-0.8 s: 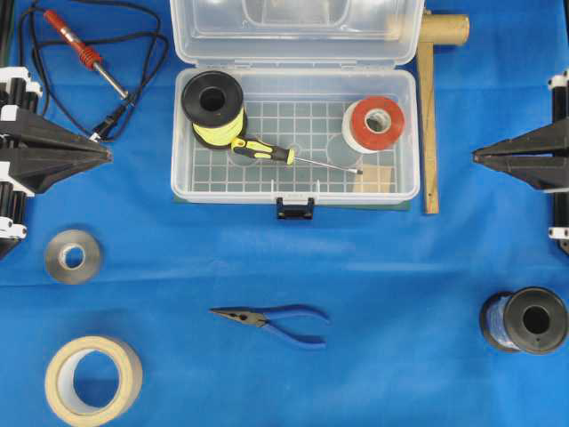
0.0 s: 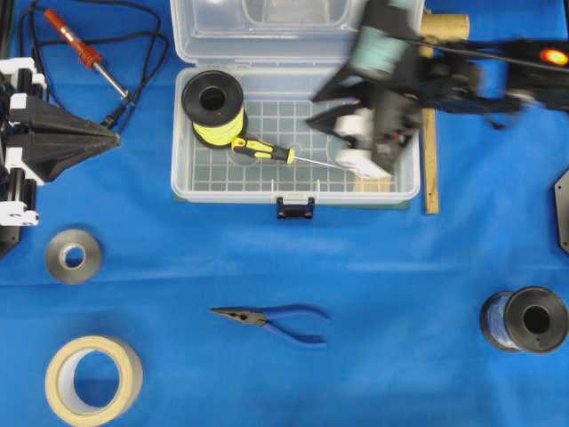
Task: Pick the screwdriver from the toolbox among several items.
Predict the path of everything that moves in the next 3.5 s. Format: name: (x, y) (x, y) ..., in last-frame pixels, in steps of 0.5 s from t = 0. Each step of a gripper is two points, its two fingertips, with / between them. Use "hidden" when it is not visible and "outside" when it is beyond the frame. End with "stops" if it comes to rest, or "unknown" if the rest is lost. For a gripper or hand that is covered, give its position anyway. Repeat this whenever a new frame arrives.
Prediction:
yellow and black screwdriver: (293, 157) (293, 157) (293, 157) (301, 144) (311, 214) hidden hidden (277, 285)
robot's right gripper: (307, 132)/(320, 95) (264, 148)/(290, 109) (265, 164)/(284, 136) (278, 141)/(289, 124) (280, 219)/(287, 196) (254, 288)/(257, 267) (250, 294)/(254, 274) (258, 271)/(271, 214)

